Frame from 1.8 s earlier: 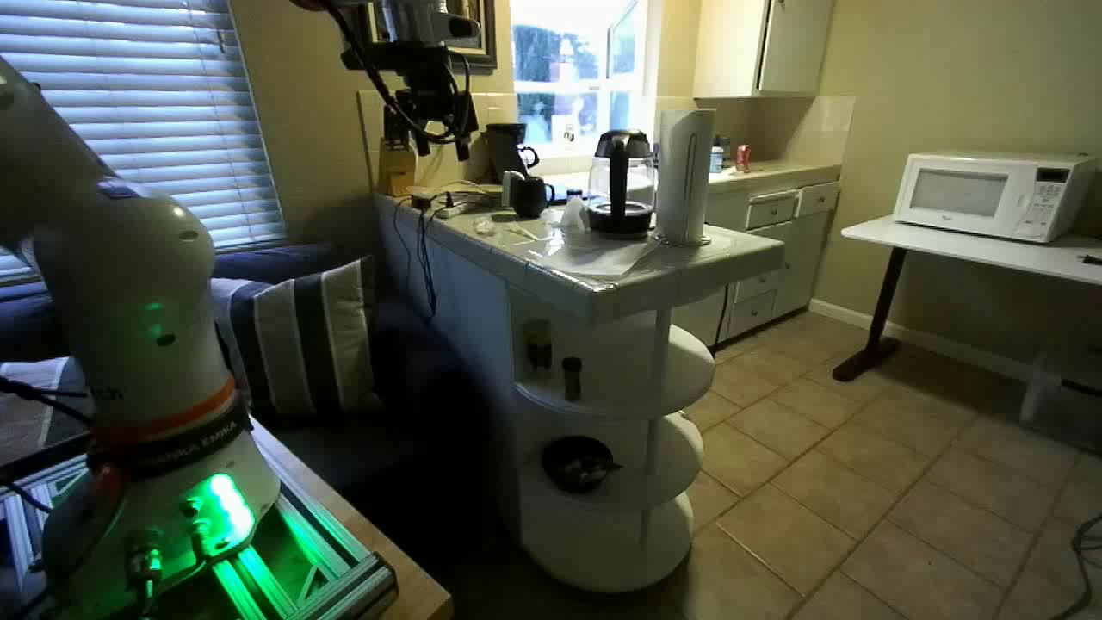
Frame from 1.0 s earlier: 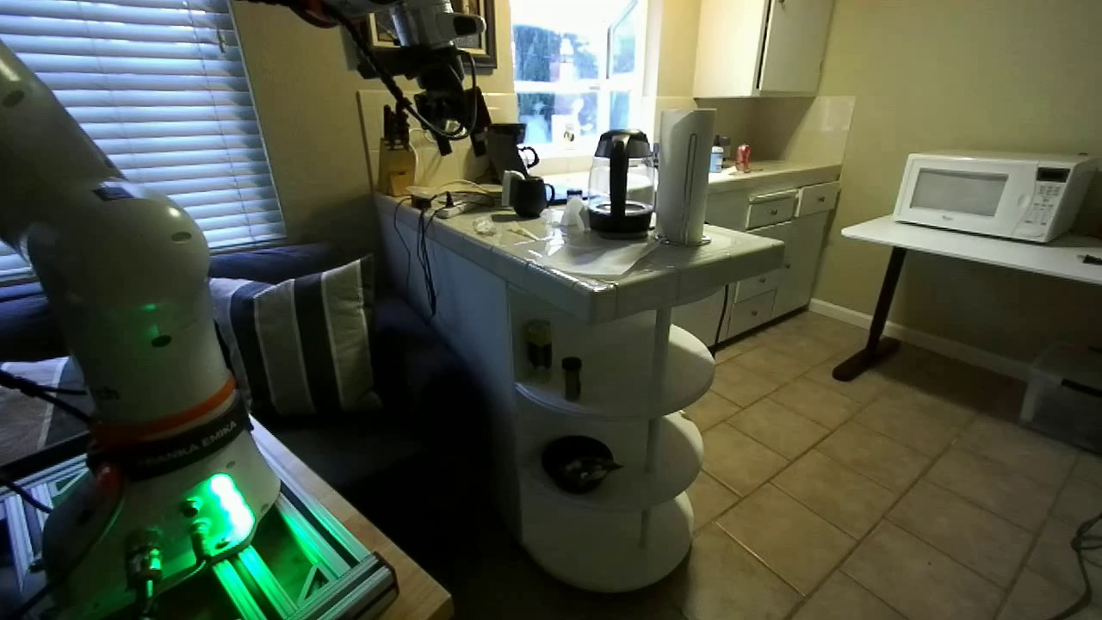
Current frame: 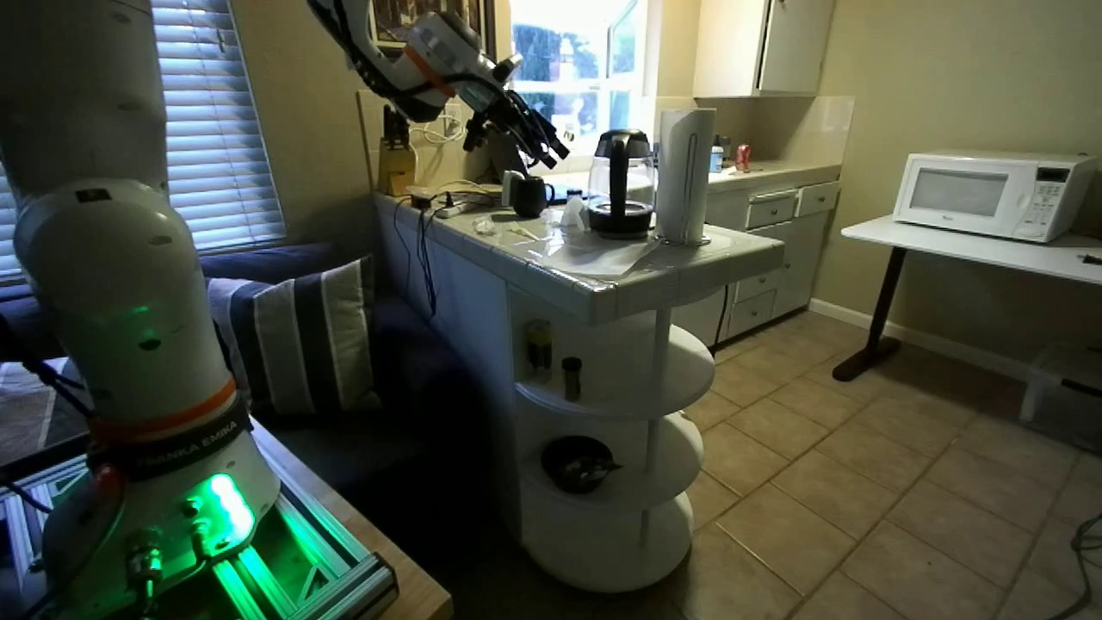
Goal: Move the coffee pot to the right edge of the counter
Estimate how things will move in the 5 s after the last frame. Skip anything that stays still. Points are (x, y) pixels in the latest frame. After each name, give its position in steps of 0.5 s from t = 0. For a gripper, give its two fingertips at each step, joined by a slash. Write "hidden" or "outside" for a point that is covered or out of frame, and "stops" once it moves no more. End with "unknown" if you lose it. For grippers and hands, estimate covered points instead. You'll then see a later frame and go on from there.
glass coffee pot with black handle: (620, 183) (620, 183) (620, 183) (620, 183) (620, 183) (620, 183) (620, 183) (620, 183) (616, 178) (609, 167) (604, 152)
gripper: (567, 154)/(555, 165) (572, 163)/(560, 178) (602, 148)/(590, 170) (619, 139)/(609, 163) (622, 141)/(614, 167) (626, 150)/(617, 173) (629, 159)/(624, 170) (628, 161)/(625, 169) (627, 160)/(624, 165) (621, 147)/(617, 151) (616, 131)/(612, 135)

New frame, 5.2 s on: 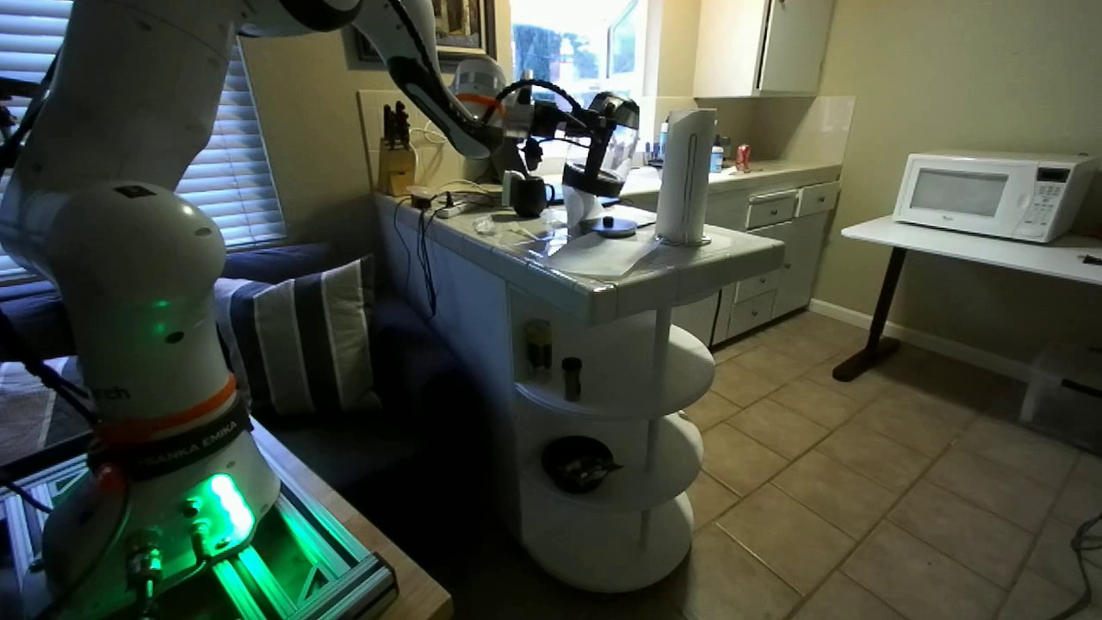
glass coffee pot with black handle: (603, 146) (598, 133) (587, 146) (597, 153) (607, 169) (609, 188) (610, 197) stops
gripper: (614, 123)/(611, 128) (602, 102)/(601, 109) (581, 112)/(583, 120) (581, 114)/(586, 122) (592, 138)/(598, 146) (594, 160)/(599, 167) (597, 164)/(601, 171) (598, 166)/(602, 174) (600, 171)/(605, 181) (590, 176)/(599, 196) (568, 192)/(569, 209)

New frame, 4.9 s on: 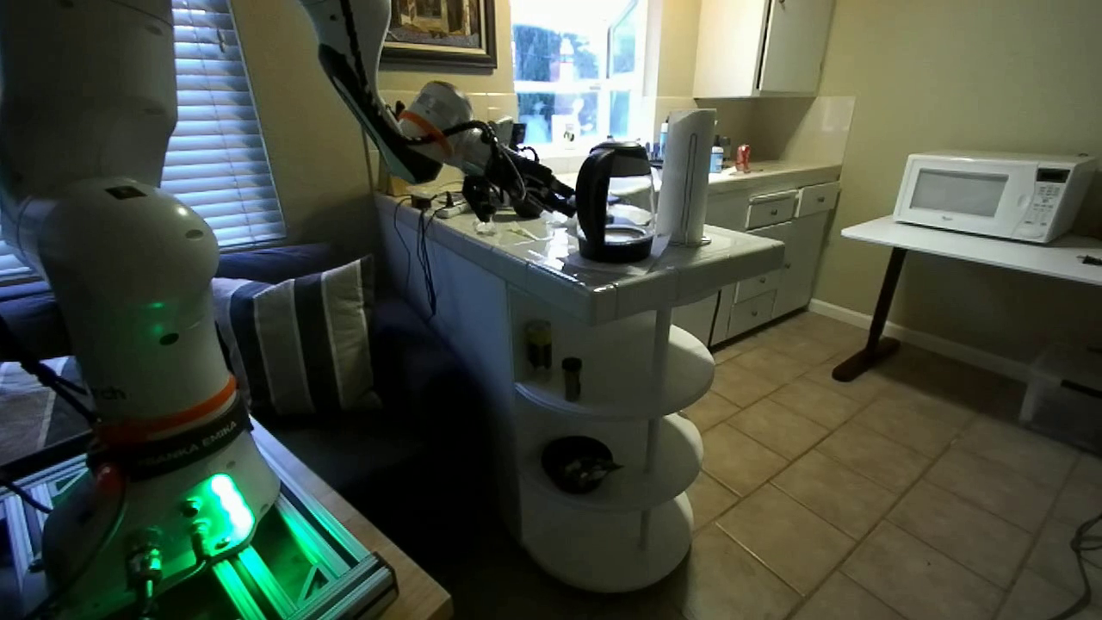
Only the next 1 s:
gripper: (572, 192)/(574, 210) (531, 162)/(529, 179) (510, 118)/(495, 132)

